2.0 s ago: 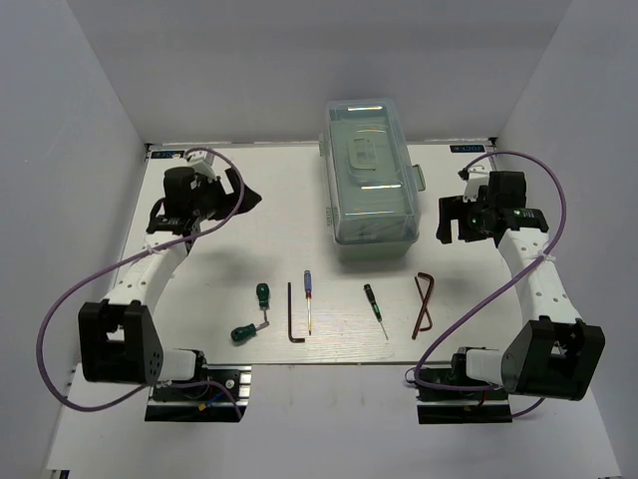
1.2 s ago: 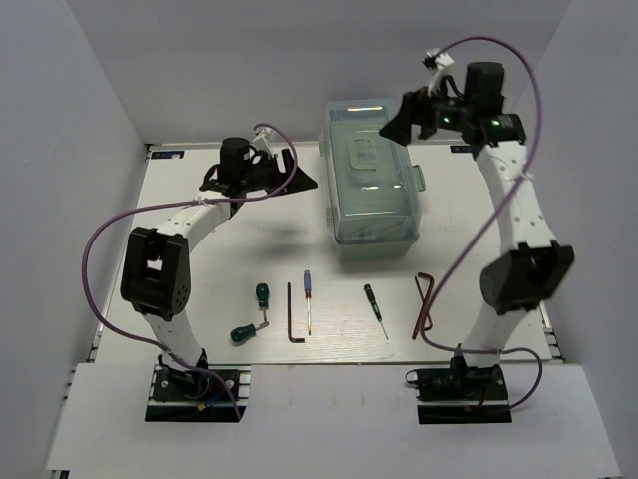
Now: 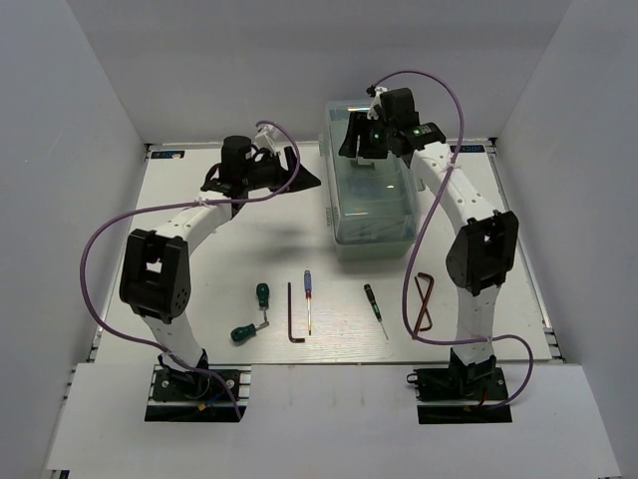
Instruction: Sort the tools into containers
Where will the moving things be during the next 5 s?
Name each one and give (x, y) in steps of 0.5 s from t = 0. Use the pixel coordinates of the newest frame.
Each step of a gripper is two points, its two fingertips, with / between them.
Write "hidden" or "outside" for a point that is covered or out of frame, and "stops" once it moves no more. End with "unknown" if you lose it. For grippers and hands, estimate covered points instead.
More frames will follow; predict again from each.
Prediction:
robot's left gripper: (305, 183)/(320, 182) (313, 136)/(327, 137) (330, 140)/(342, 135) (346, 138)/(355, 134) (352, 134)/(360, 129) (356, 138)/(367, 132) (282, 133)/(301, 124) (285, 137)/(306, 130) (283, 117)/(305, 112) (315, 101)/(330, 97) (337, 127)/(349, 120)
robot's right gripper: (341, 153)/(359, 154) (345, 148)/(356, 152) (349, 142)/(359, 148) (349, 143)/(358, 148) (347, 141)/(360, 149) (360, 142)/(373, 150) (347, 147)/(359, 150) (341, 151)/(357, 151) (344, 154)/(362, 153) (342, 152)/(355, 154) (345, 145)/(354, 149)

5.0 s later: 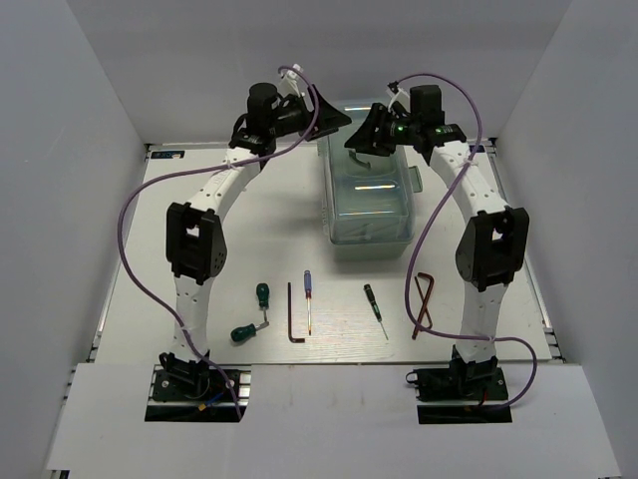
robot's left gripper: (338, 128)/(350, 120) (347, 137)/(360, 128) (334, 140)/(351, 130) (305, 122)/(327, 115) (315, 122)/(335, 114) (327, 132)/(344, 122) (335, 141)/(351, 129) (346, 141)/(361, 128) (346, 144)/(357, 134) (348, 149)/(353, 146) (350, 151)/(352, 149)
robot's right gripper: (345, 145)/(354, 149) (347, 145)/(356, 149) (340, 149)/(351, 154) (342, 150)/(356, 153) (340, 151)/(353, 154) (339, 144)/(350, 149) (340, 145)/(350, 150) (339, 148)/(351, 154) (416, 151)/(432, 152) (412, 192)/(429, 201) (407, 182)/(412, 188)

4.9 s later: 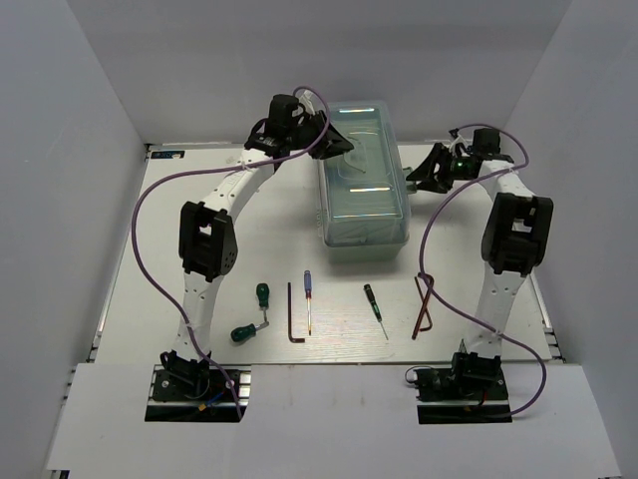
green toolbox with clear lid: (364, 181) (365, 181) (353, 178) (341, 179) (331, 188) stops
large brown hex key: (425, 302) (425, 302) (425, 302) (425, 302) (425, 302) (425, 302) (432, 301) (440, 235) (384, 209) (381, 220) (381, 221)
dark brown hex key: (291, 315) (291, 315) (291, 315) (291, 315) (291, 315) (291, 315) (291, 315) (291, 315) (288, 316) (289, 317) (319, 288)
robot's left gripper: (350, 150)/(353, 148) (351, 150)/(353, 148) (298, 138)/(300, 136) (240, 169)/(259, 159) (226, 165)/(226, 165) (265, 237)/(279, 239) (279, 286)/(294, 289) (285, 293)/(303, 297) (274, 322)/(292, 326) (286, 323)/(289, 324) (302, 311)/(303, 312)
robot's right gripper: (408, 179)/(416, 187) (410, 185)/(411, 185) (422, 189)/(424, 189) (430, 186)/(444, 194) (435, 254)/(440, 255) (426, 289)/(437, 290) (430, 292)/(432, 292) (440, 224)/(442, 223) (383, 199)/(385, 199) (394, 193)/(403, 193) (417, 292)/(430, 279)

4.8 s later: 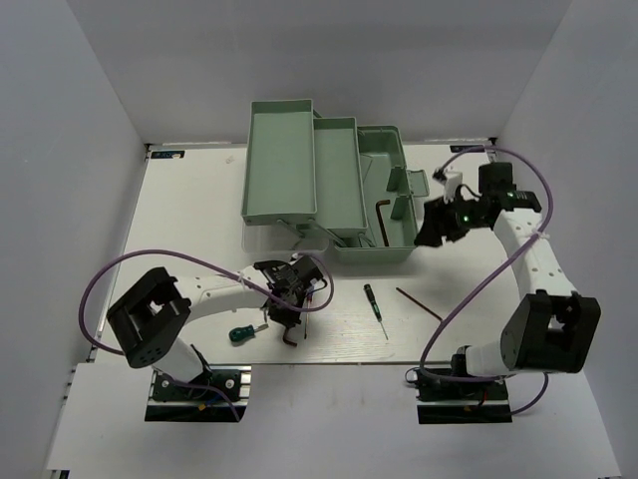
thin brown hex key: (422, 307) (422, 307) (422, 307) (424, 300) (426, 268) (416, 239) (392, 228) stops
dark brown hex key: (291, 318) (354, 250) (383, 214) (385, 219) stops
blue-handled screwdriver: (309, 302) (309, 302) (309, 302) (309, 302) (309, 302) (309, 302) (309, 302) (310, 308) (347, 234) (359, 195) (347, 192)
robot's left gripper: (289, 323)/(291, 324) (351, 249)/(352, 250) (390, 204)/(392, 204) (373, 186)/(395, 196) (296, 255)/(309, 261) (289, 300)/(310, 309) (299, 289)/(319, 297) (315, 292)/(319, 294) (355, 215)/(360, 217) (352, 179)/(356, 180) (325, 161)/(340, 164)
robot's right gripper: (415, 242)/(430, 235) (418, 315)/(431, 301) (418, 310)/(432, 296) (424, 298)/(425, 297) (430, 281)/(430, 281) (412, 212)/(412, 212) (386, 206)/(399, 200) (398, 237)/(415, 229) (402, 299)/(413, 287) (387, 310)/(398, 296) (372, 309)/(385, 296)

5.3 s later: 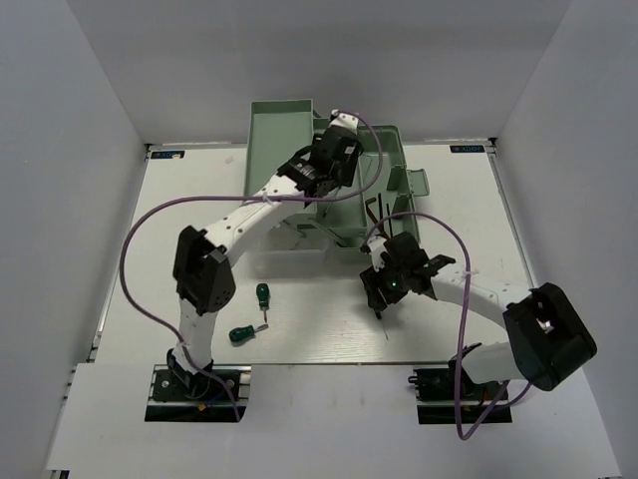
slim black-green screwdriver: (375, 308) (384, 313) (359, 233) (340, 214) hidden hidden hidden hidden hidden hidden hidden
stubby green screwdriver: (263, 299) (263, 299) (263, 299) (263, 299) (272, 290) (285, 256) (293, 193) (289, 186) stops
stubby green screwdriver: (246, 332) (246, 332) (246, 332) (246, 332) (246, 332) (246, 332) (246, 332) (246, 332) (246, 333) (254, 310) (281, 232)
robot's left gripper: (323, 165)/(344, 170) (246, 236)/(268, 236) (252, 287)/(278, 287) (256, 285)/(281, 284) (259, 298)/(270, 298) (296, 226)/(306, 228) (291, 174)/(304, 175) (260, 161)/(292, 162) (194, 183)/(232, 179) (183, 225)/(219, 216) (201, 262)/(230, 248)
robot's right gripper: (370, 304)/(384, 294) (377, 306)/(377, 306) (351, 226)/(352, 224) (329, 197)/(350, 182) (361, 200)/(385, 189) (365, 258)/(367, 254) (326, 323)/(318, 298) (273, 331)/(267, 302) (256, 350)/(249, 322) (250, 337)/(249, 329) (280, 224)/(282, 212)

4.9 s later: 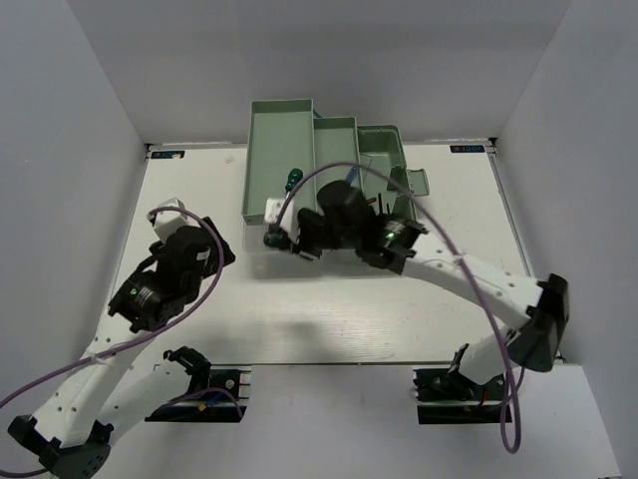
green toolbox with clear lid: (329, 187) (329, 187) (329, 187) (329, 187) (329, 187) (332, 188) (336, 186) (340, 181) (348, 172) (355, 168) (379, 171)
large brown hex key: (378, 221) hidden hidden (378, 221) (378, 221) hidden hidden hidden (396, 217) (398, 214) hidden
thin brown hex key: (391, 228) hidden hidden (391, 228) (391, 228) (396, 227) hidden hidden (405, 219) (407, 217) hidden
blue-handled screwdriver: (343, 191) hidden hidden (343, 191) (343, 191) (349, 193) (361, 193) (365, 189) (380, 178) (389, 175) hidden
stubby green screwdriver: (293, 185) hidden (294, 185) (294, 185) (294, 185) (306, 190) (334, 191) (340, 186) (357, 169) (373, 166) (401, 188)
stubby green screwdriver: (282, 242) (276, 202) (278, 186) (280, 185) (280, 185) (284, 192) (294, 194) (296, 186) (315, 165) (331, 162) (363, 186)
robot's left gripper: (195, 258)/(225, 243) (223, 288)/(251, 277) (227, 293)/(239, 287) (226, 298)/(236, 291) (224, 300)/(240, 289) (252, 304)/(261, 298) (271, 282)/(276, 276) (269, 263)/(274, 257) (273, 224)/(277, 219) (289, 196)/(292, 193) (332, 177)/(334, 175)
robot's right gripper: (278, 248)/(279, 237) (265, 195)/(273, 176) (282, 228)/(284, 200) (282, 252)/(282, 240) (278, 271)/(275, 251) (283, 259)/(283, 259) (294, 256)/(294, 254) (328, 233)/(328, 233) (420, 206)/(443, 199) (424, 216)/(424, 216) (416, 219)/(418, 219)

